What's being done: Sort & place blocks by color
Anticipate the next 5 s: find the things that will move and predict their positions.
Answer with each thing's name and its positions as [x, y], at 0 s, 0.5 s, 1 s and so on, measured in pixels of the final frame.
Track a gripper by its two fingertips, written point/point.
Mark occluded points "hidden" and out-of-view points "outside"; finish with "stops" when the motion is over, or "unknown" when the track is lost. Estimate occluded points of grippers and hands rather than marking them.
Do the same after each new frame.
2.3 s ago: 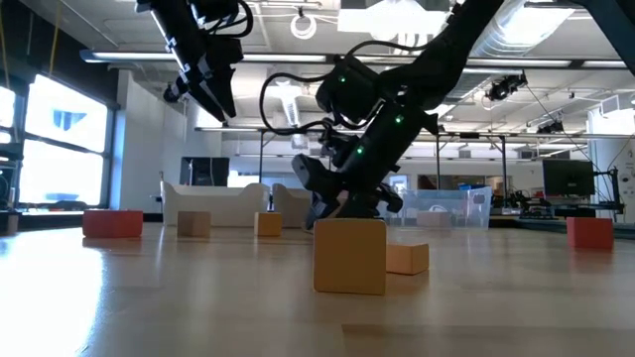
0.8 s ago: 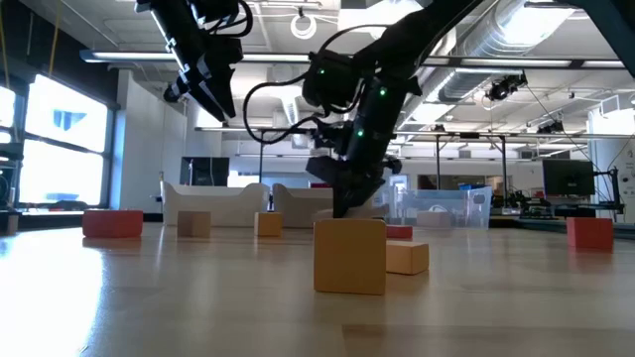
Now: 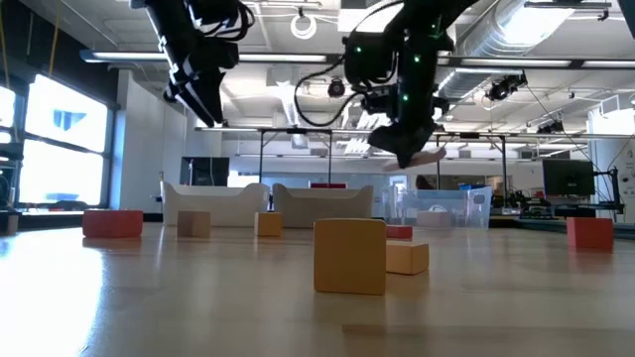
natural wood plank: [415, 160] [427, 171] [439, 181] [440, 181] [451, 223] stops
red rectangular block: [112, 223] [112, 223] [112, 223] [112, 223] [112, 223] [112, 223] [112, 223] [111, 223] [108, 222] [135, 208] [180, 185]
robot's left gripper: [212, 126]/[220, 123] [195, 146]/[199, 143] [171, 145]/[172, 139] [139, 142]/[146, 136] [124, 151]/[133, 147] [129, 176]/[139, 174] [121, 205]/[132, 205] [115, 231]/[123, 234] [119, 231]/[122, 233] [145, 218]/[148, 219] [193, 189]/[197, 190]
robot's right gripper: [405, 167]/[411, 162] [421, 182]/[426, 178] [430, 189]/[434, 186] [432, 191]/[437, 188] [432, 192]/[440, 187] [430, 192]/[438, 187] [430, 192]/[438, 187] [430, 192]/[439, 187] [427, 180]/[437, 176] [410, 159]/[420, 158] [397, 151]/[406, 154]

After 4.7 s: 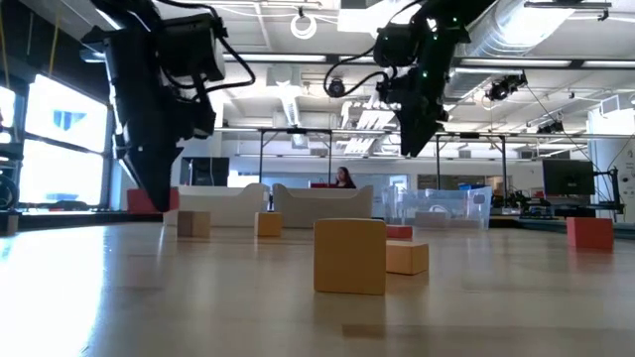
red rectangular block: [153, 199] [198, 175] [244, 151] [272, 142] [284, 155] hidden hidden hidden hidden hidden hidden
robot's left gripper: [166, 207]/[169, 208] [219, 173]/[223, 173] [262, 151]/[267, 149] [280, 132]/[285, 130] [293, 152]/[298, 150] [298, 167]/[305, 164] [295, 160]/[306, 155] [257, 144]/[267, 137] [216, 142]/[220, 132] [208, 137]/[207, 126] [207, 138]/[209, 127]
robot's right gripper: [403, 155]/[412, 157] [393, 148]/[403, 152] [378, 138]/[388, 144] [368, 130]/[380, 138] [368, 130]/[379, 137] [367, 130]/[379, 137] [368, 122]/[378, 133] [364, 96]/[374, 115] [321, 18]/[330, 55] [313, 9]/[325, 60] [342, 96]/[358, 135]

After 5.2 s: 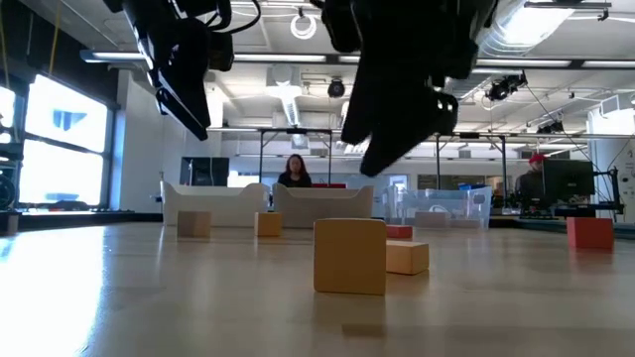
flat orange block: [391, 256] [390, 256] [389, 256] [384, 252] [367, 230] [349, 208] [316, 178] [271, 140] [251, 123] [242, 104] [243, 97]
robot's left gripper: [207, 138]/[210, 127] [207, 138]/[210, 127] [207, 138]/[210, 127] [207, 138]/[210, 127] [207, 138]/[210, 127] [208, 137]/[208, 127] [213, 132]/[198, 127] [223, 123]/[205, 118] [235, 111]/[217, 106] [237, 110]/[219, 104] [243, 105]/[228, 99]
robot's right gripper: [350, 148]/[367, 175] [388, 227]/[399, 236] [386, 243]/[398, 247] [388, 269]/[399, 269] [404, 287]/[410, 284] [397, 253]/[402, 250] [323, 182]/[330, 183] [279, 141]/[285, 142] [257, 127]/[263, 128] [243, 106]/[249, 108] [245, 101]/[252, 103]

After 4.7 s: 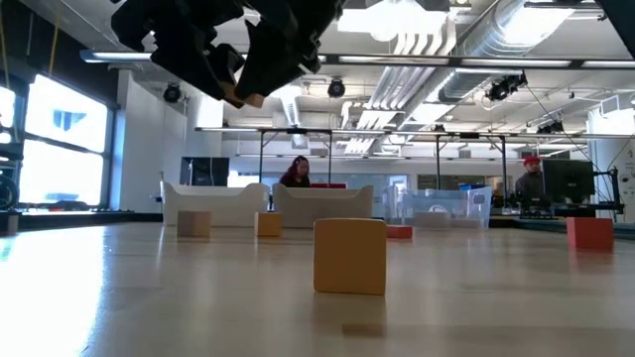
flat orange block: [241, 94] [244, 98] [241, 114] [235, 132] [225, 158] [224, 182] hidden hidden hidden hidden hidden
robot's left gripper: [242, 106]/[225, 100] [241, 104]/[232, 100] [239, 107]/[232, 104] [232, 129]/[231, 130] [218, 151]/[222, 152] [217, 178]/[222, 179] [213, 180]/[222, 182] [201, 169]/[212, 171] [198, 150]/[207, 151] [194, 126]/[202, 125] [195, 125]/[203, 124]
robot's right gripper: [243, 98]/[249, 100] [247, 102]/[253, 105] [248, 103]/[258, 108] [278, 123]/[291, 125] [312, 140]/[323, 138] [351, 151]/[361, 145] [395, 180]/[402, 171] [405, 184]/[411, 175] [431, 177]/[434, 166] [494, 173]/[498, 164] [532, 163]/[538, 162]

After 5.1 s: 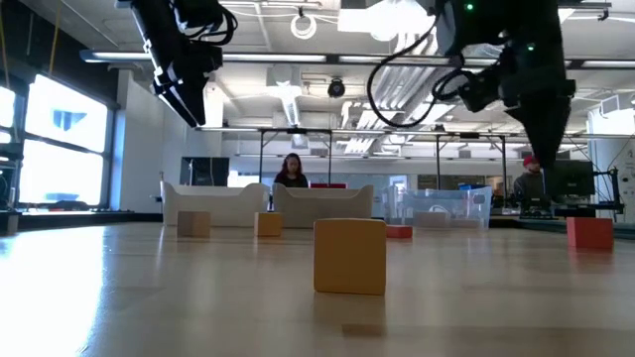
red cube: [589, 233] [589, 233] [589, 233] [540, 219] [447, 181] [368, 140] [360, 138] [354, 154] [355, 167] [355, 174] hidden
robot's left gripper: [195, 125]/[203, 124] [195, 125]/[203, 124] [195, 125]/[203, 124] [195, 125]/[203, 124] [201, 123]/[207, 120] [213, 116]/[216, 112] [217, 113]/[220, 108] [216, 114]/[221, 108] [215, 117]/[221, 109] [209, 139]/[215, 133] [197, 153]/[208, 148]
robot's right gripper: [547, 169]/[550, 168] [594, 210]/[590, 207] [593, 235]/[590, 229] [571, 229]/[572, 228] [441, 184]/[447, 188] [359, 132]/[365, 138] [356, 109]/[362, 114] [349, 157]/[356, 161] [351, 167]/[360, 171] [347, 166]/[362, 172] [347, 130]/[361, 139]

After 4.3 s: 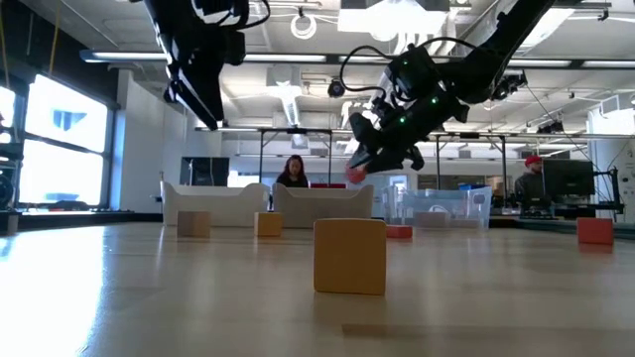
natural wood cube: [193, 224] [193, 224] [193, 224] [193, 224] [193, 224] [196, 224] [203, 218] [229, 168] [287, 94] [328, 45] [344, 19]
robot's left gripper: [217, 128]/[222, 121] [198, 149]/[206, 144] [193, 164]/[206, 162] [192, 198]/[206, 200] [190, 220]/[204, 225] [194, 224]/[198, 227] [201, 225]/[202, 225] [216, 187]/[216, 179] [293, 104]/[292, 88] [337, 50]/[336, 32] [348, 31]/[346, 11]
robot's right gripper: [349, 167]/[360, 172] [347, 149]/[362, 156] [345, 120]/[358, 129] [348, 130]/[361, 138] [348, 134]/[361, 141] [346, 137]/[358, 143] [353, 118]/[361, 126] [356, 97]/[358, 108] [345, 58]/[347, 62] [339, 33]/[342, 36] [335, 15]/[341, 17]

